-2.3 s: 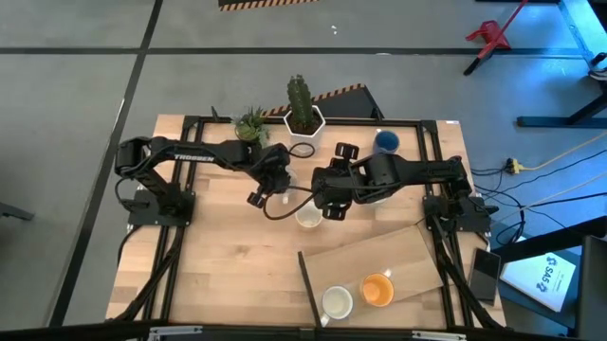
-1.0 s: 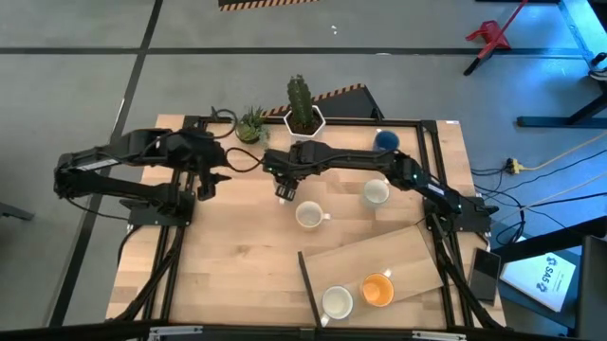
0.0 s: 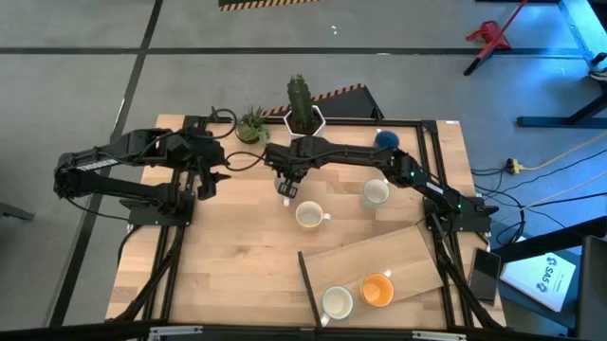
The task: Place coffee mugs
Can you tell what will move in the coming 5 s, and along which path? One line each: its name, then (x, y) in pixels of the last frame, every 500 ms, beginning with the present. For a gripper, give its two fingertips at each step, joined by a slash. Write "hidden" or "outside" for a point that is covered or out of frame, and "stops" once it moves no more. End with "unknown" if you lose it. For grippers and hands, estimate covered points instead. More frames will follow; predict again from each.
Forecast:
pinkish white mug: (286, 187) (290, 187) (296, 186) (297, 181) (300, 181) (303, 182) (308, 176) (340, 201) (396, 249) (422, 279) (420, 280)
robot's right gripper: (292, 175)/(292, 175) (293, 172)/(293, 172) (298, 173)/(298, 173) (299, 171)/(300, 166) (306, 176)/(307, 170) (307, 174)/(307, 174) (307, 161)/(307, 161) (334, 185)/(334, 185) (401, 235)/(401, 235) (424, 268)/(424, 268) (422, 267)/(422, 267)

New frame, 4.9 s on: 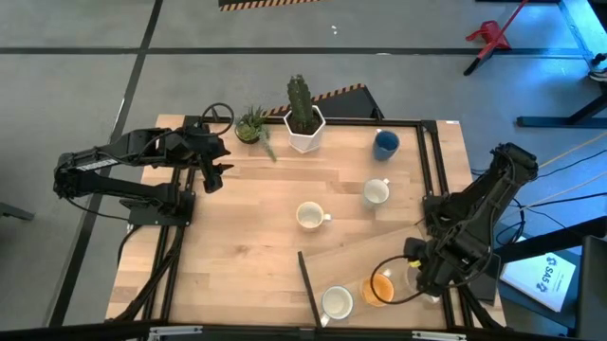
robot's right gripper: (422, 267)/(422, 267) (421, 267)/(421, 267) (420, 266)/(421, 265) (421, 264)/(422, 263) (422, 268)/(422, 266) (421, 271)/(424, 262) (414, 244)/(417, 235) (385, 170)/(390, 162) (377, 146)/(381, 136) (378, 156)/(385, 144) (379, 157)/(381, 153)

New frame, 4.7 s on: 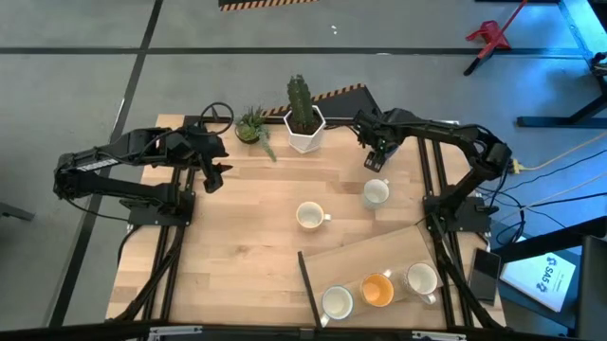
blue mug: hidden hidden hidden hidden (342, 260) (340, 259) (337, 260) (334, 260) stops
robot's right gripper: (377, 157)/(383, 145) (378, 153)/(378, 153) (361, 157)/(361, 157) (360, 249)/(360, 249) (355, 271)/(355, 271) (353, 272)/(353, 272) (348, 273)/(348, 273) (346, 273)/(346, 273) (344, 274)/(344, 274) (340, 274)/(340, 274) (338, 274)/(338, 274)

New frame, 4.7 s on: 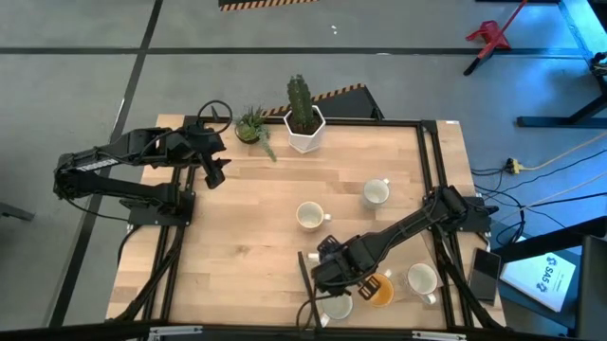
robot's right gripper: (344, 270)/(344, 270) (337, 277)/(337, 277) (338, 275)/(338, 274) (340, 277)/(334, 271) (339, 274)/(330, 265) (332, 232)/(326, 221) (310, 233)/(304, 223) (321, 233)/(316, 224) (318, 225)/(318, 225) (317, 225)/(317, 225) (322, 209)/(322, 209)

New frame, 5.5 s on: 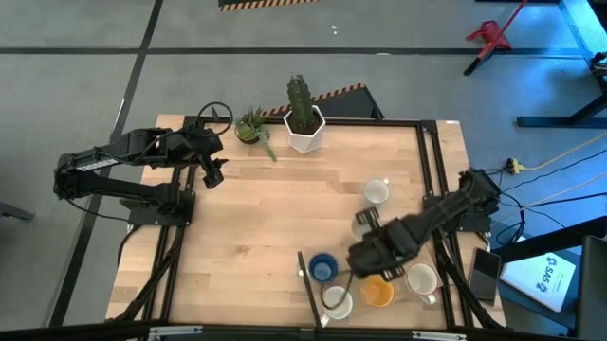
cream mug: (365, 229) (365, 245) (363, 251) stops
pale gray-green mug: (376, 193) (376, 193) (376, 193) (376, 193) (376, 193) (376, 193) (376, 193) hidden hidden (374, 189) (387, 202)
robot's right gripper: (367, 239)/(367, 239) (371, 260)/(371, 260) (371, 265)/(371, 265) (370, 266)/(370, 266) (370, 267)/(370, 267) (372, 268)/(370, 263) (376, 264)/(370, 255) (370, 203)/(367, 193) (378, 209)/(376, 200) (376, 207)/(376, 206) (380, 206)/(380, 206)

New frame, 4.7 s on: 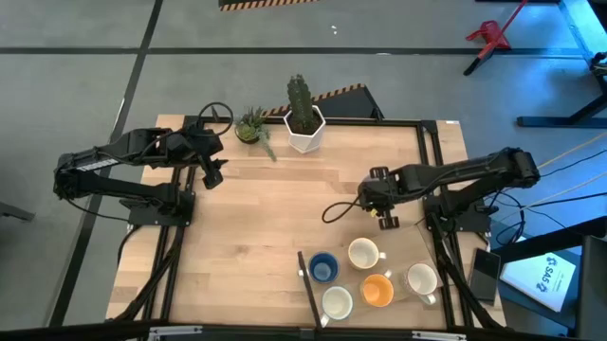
pale gray-green mug: (374, 189) (396, 210) (407, 231) (410, 240) stops
robot's left gripper: (224, 150)/(227, 160) (223, 150)/(227, 160) (224, 150)/(228, 160) (224, 150)/(228, 160) (223, 150)/(227, 160) (224, 150)/(228, 160) (224, 150)/(228, 160) (226, 148)/(230, 158) (243, 153)/(244, 164) (237, 163)/(232, 174) (245, 186)/(237, 194)
robot's right gripper: (373, 203)/(373, 202) (397, 220)/(397, 220) (414, 255)/(414, 255) (407, 255)/(407, 255) (407, 254)/(407, 254) (407, 257)/(407, 255) (407, 259)/(406, 250) (404, 233)/(404, 222) (412, 167)/(416, 155) (427, 177)/(428, 165) (420, 196)/(420, 185)

